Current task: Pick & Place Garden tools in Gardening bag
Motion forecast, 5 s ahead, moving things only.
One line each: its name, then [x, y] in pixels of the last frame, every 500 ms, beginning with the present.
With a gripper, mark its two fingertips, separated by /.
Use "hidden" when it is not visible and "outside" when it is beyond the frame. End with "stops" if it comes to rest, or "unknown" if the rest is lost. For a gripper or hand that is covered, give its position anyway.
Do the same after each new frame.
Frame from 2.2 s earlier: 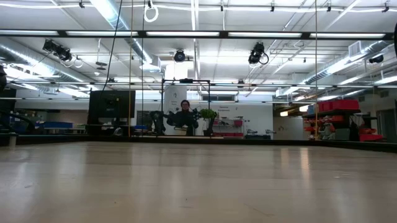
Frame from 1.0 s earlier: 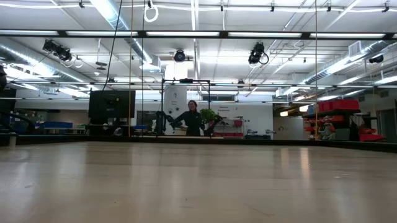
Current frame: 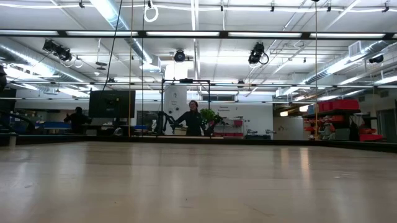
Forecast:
robot's right gripper: outside outside outside [302, 16]/[302, 16] [320, 41]/[320, 41] [317, 29]/[317, 29] [317, 47]/[317, 47] [319, 53]/[319, 53] stops

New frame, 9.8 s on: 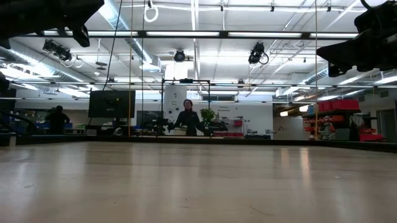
robot's left gripper: [106, 2]/[105, 1] [101, 2]/[100, 0] outside outside outside outside outside [97, 4]/[96, 3] [100, 15]/[99, 13] [96, 26]/[95, 25] [96, 46]/[95, 45]

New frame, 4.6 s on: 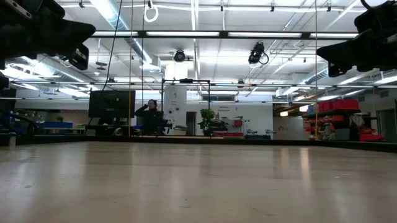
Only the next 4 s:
robot's left gripper: [96, 30]/[95, 29] [96, 48]/[95, 47] [96, 48]/[95, 47] [96, 43]/[95, 42] stops

